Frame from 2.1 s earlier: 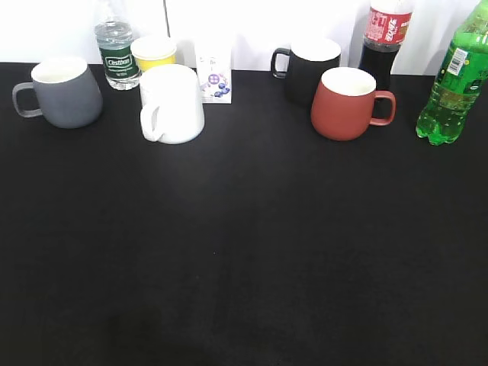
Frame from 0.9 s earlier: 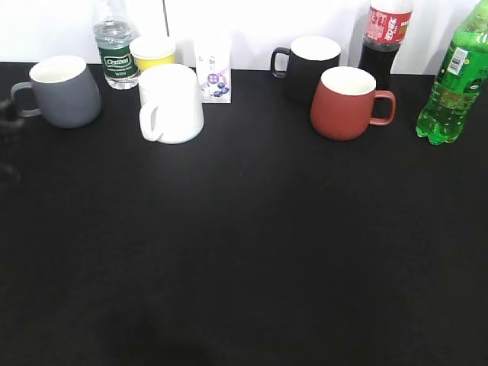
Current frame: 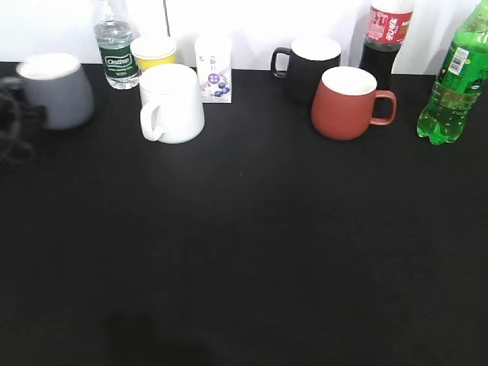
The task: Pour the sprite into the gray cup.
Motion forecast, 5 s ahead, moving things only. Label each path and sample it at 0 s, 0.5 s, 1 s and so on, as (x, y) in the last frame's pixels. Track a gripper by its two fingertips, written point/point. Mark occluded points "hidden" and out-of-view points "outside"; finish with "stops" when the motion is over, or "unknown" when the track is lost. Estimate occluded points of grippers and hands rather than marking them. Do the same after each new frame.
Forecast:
gray mug: (53, 91) (91, 99) (135, 115) (141, 119) (154, 128) (165, 168) (159, 185) (162, 177) (161, 179) (146, 160) (79, 79)
green Sprite bottle: (460, 75) (460, 75) (460, 75) (433, 62) (379, 40) (265, 76) (258, 80) (259, 73) (260, 67) (264, 59) (285, 29)
robot's left gripper: (16, 90)/(22, 90) (85, 92)/(91, 94) (97, 97)/(103, 99) (99, 97)/(105, 98) (123, 106)/(128, 108) (140, 135)/(144, 138) (130, 146)/(134, 150) (132, 137)/(137, 141) (132, 138)/(136, 142) (129, 137)/(134, 140) (44, 66)/(50, 68)
robot's right gripper: outside outside (463, 99)/outside (431, 88)/(467, 85) (341, 57)/(371, 37) (264, 91)/(271, 56) (272, 73)/(271, 39) (272, 65)/(271, 31) (274, 57)/(273, 23) (271, 59)/(274, 23) (255, 50)/(282, 34)

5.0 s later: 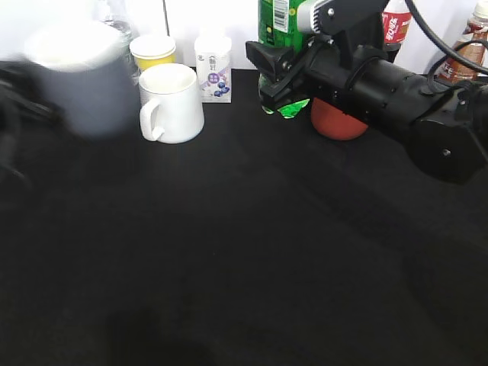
gray mug: (79, 79) (45, 80) (50, 89) stops
green Sprite bottle: (285, 29) (293, 20) (302, 21) (324, 25) (425, 48) (456, 63) (449, 69) stops
robot's left gripper: (44, 66)/(50, 68) (16, 80)/(21, 80) (12, 83)/(22, 84) outside/(9, 114) (38, 79)/(61, 87) (68, 97)/(90, 106) (47, 111)/(70, 119) outside outside stops
robot's right gripper: (255, 50)/(282, 34) (264, 40)/(292, 28) (267, 37)/(295, 26) (276, 31)/(305, 22) (462, 42)/outside (422, 73)/(454, 71) (438, 117)/(482, 113) outside outside stops

